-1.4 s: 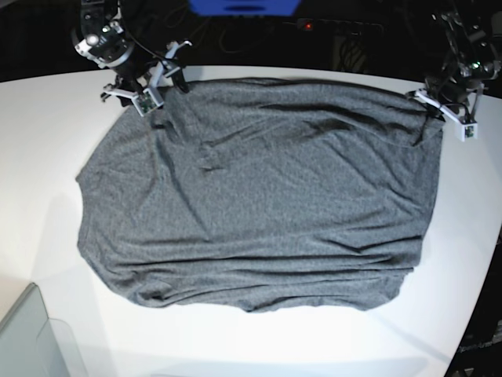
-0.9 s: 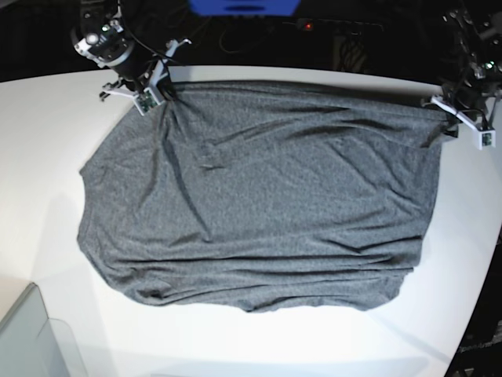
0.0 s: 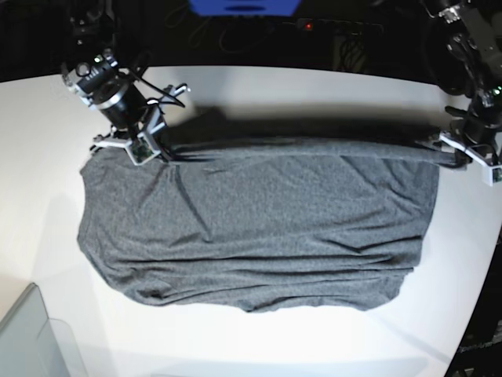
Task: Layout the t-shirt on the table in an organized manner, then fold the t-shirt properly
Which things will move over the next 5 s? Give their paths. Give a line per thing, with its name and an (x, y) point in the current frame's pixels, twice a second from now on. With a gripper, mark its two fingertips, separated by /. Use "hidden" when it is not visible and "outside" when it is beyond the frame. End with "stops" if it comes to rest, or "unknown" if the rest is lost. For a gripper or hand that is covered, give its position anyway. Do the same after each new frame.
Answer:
robot's left gripper: (460, 160)/(459, 160) (455, 163)/(454, 163) (444, 179)/(443, 179) (451, 173)/(432, 174) (467, 158)/(447, 161) (467, 169)/(431, 179) (448, 174)/(430, 180) (436, 172)/(435, 173) (448, 152)/(448, 153) (447, 141)/(438, 143) (454, 140)/(431, 145)
robot's right gripper: (170, 154)/(169, 155) (171, 170)/(169, 171) (171, 190)/(170, 191) (174, 189)/(166, 193) (180, 176)/(161, 186) (179, 171)/(161, 181) (177, 168)/(159, 178) (177, 167)/(159, 177) (177, 164)/(159, 174) (178, 161)/(159, 171) (163, 179)/(137, 189)

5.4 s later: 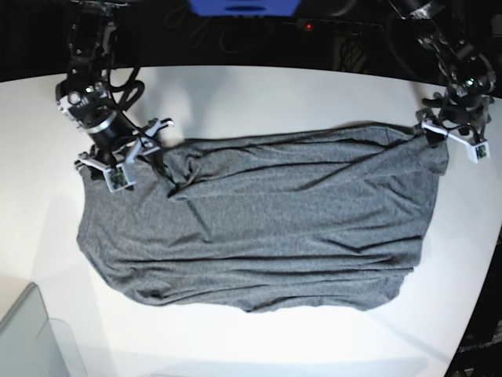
robot's left gripper: (457, 134)/(431, 143) (441, 139)/(417, 151) (439, 142)/(422, 151) (439, 148)/(432, 151) (437, 160)/(436, 161) (442, 160)/(441, 161) (447, 161)/(446, 162) (457, 168)/(455, 168) (460, 159)/(458, 160) (466, 180)/(465, 181) (450, 209)/(449, 210)
robot's right gripper: (161, 173)/(134, 183) (162, 162)/(133, 174) (177, 147)/(148, 162) (170, 143)/(143, 158) (172, 145)/(146, 160) (185, 142)/(159, 157) (180, 156)/(169, 162) (175, 143)/(173, 144) (168, 121)/(166, 123) (169, 141)/(167, 142) (165, 167)/(163, 168)

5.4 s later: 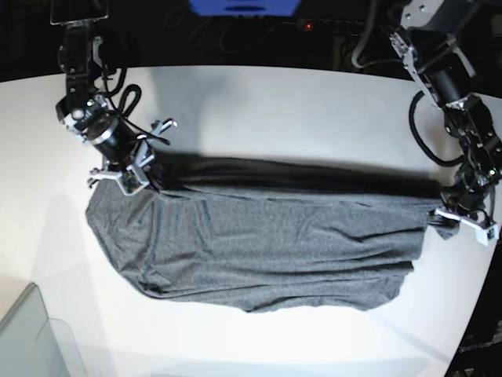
robot's left gripper: (449, 220)/(447, 221) (440, 225)/(438, 226) (458, 229)/(438, 239) (458, 220)/(438, 230) (456, 216)/(437, 226) (456, 215)/(436, 224) (456, 215)/(436, 224) (458, 215)/(438, 225) (458, 215)/(438, 225) (459, 217)/(438, 227) (478, 230)/(444, 245)
robot's right gripper: (163, 184)/(161, 186) (171, 185)/(169, 187) (155, 188)/(134, 200) (128, 143)/(107, 153) (130, 134)/(110, 144) (144, 136)/(123, 147) (132, 147)/(130, 148) (115, 174)/(113, 175) (103, 195)/(101, 196) (105, 200)/(96, 204) (99, 205)/(81, 210)

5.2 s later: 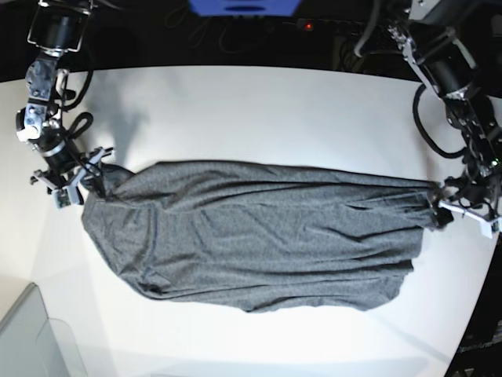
grey long-sleeved t-shirt: (256, 236) (256, 236) (256, 236) (259, 235) (261, 232) (264, 214) (268, 196) (267, 187) (265, 182) stops
robot's left gripper: (469, 212)/(436, 226) (440, 197)/(409, 212) (432, 199)/(418, 206) (434, 199)/(432, 200) (440, 195)/(438, 196) (442, 183)/(440, 184) (443, 155)/(441, 156) (445, 138)/(442, 138) (444, 127)/(441, 128) (453, 128)/(435, 131) (467, 152)/(448, 156)
robot's right gripper: (103, 196)/(85, 201) (109, 188)/(90, 194) (109, 182)/(86, 190) (113, 176)/(91, 182) (104, 170)/(100, 171) (95, 143)/(91, 144) (83, 110)/(79, 111) (72, 94)/(69, 95) (76, 95)/(73, 95) (80, 101)/(60, 104) (75, 112)/(50, 115)

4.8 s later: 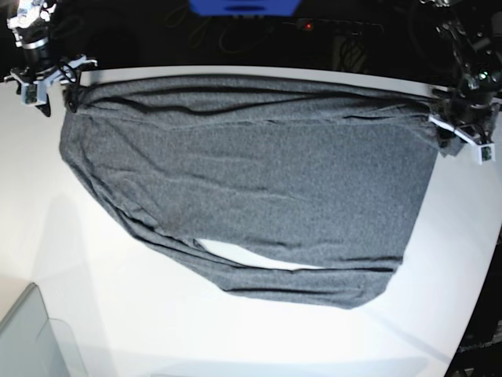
robot's left gripper: (458, 140)/(439, 142) (465, 194)/(446, 199) (417, 261)/(392, 271) (396, 256)/(364, 264) (418, 262)/(385, 273) (413, 252)/(378, 257) (395, 255)/(385, 256) (392, 252)/(390, 253) (394, 245)/(392, 245) stops
robot's right gripper: (73, 108)/(51, 111) (76, 129)/(50, 132) (98, 149)/(72, 151) (96, 152)/(70, 155) (96, 154)/(70, 157) (96, 150)/(70, 153) (96, 147)/(70, 149) (100, 168)/(73, 172) (142, 215)/(116, 221) (142, 241)/(119, 245) (143, 232)/(121, 234)

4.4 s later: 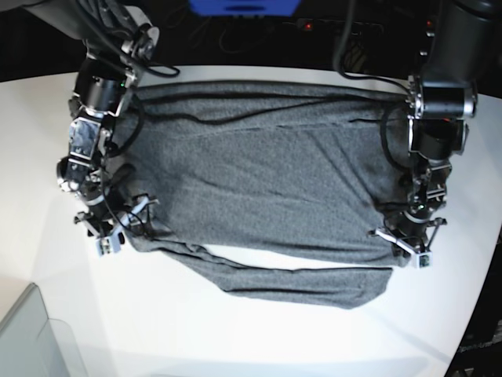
grey long-sleeved t-shirt: (266, 185) (266, 184) (267, 184) (268, 181) (270, 178) (266, 168) (262, 158) (256, 153) (252, 150) stops
robot's left gripper: (394, 245)/(393, 245) (395, 245)/(393, 245) (394, 247)/(392, 247) (394, 260)/(392, 261) (413, 255)/(411, 256) (423, 240)/(421, 240) (438, 198)/(436, 199) (448, 173)/(447, 174) (444, 144)/(442, 144) (440, 139)/(427, 145) (440, 141)/(427, 147)
robot's right gripper: (149, 233)/(126, 237) (141, 231)/(119, 234) (132, 232)/(131, 232) (116, 237)/(114, 237) (109, 208)/(108, 209) (101, 178)/(100, 178) (113, 138)/(112, 138) (114, 130)/(112, 131) (119, 117)/(118, 117) (123, 115)/(107, 119) (124, 143)/(100, 150)

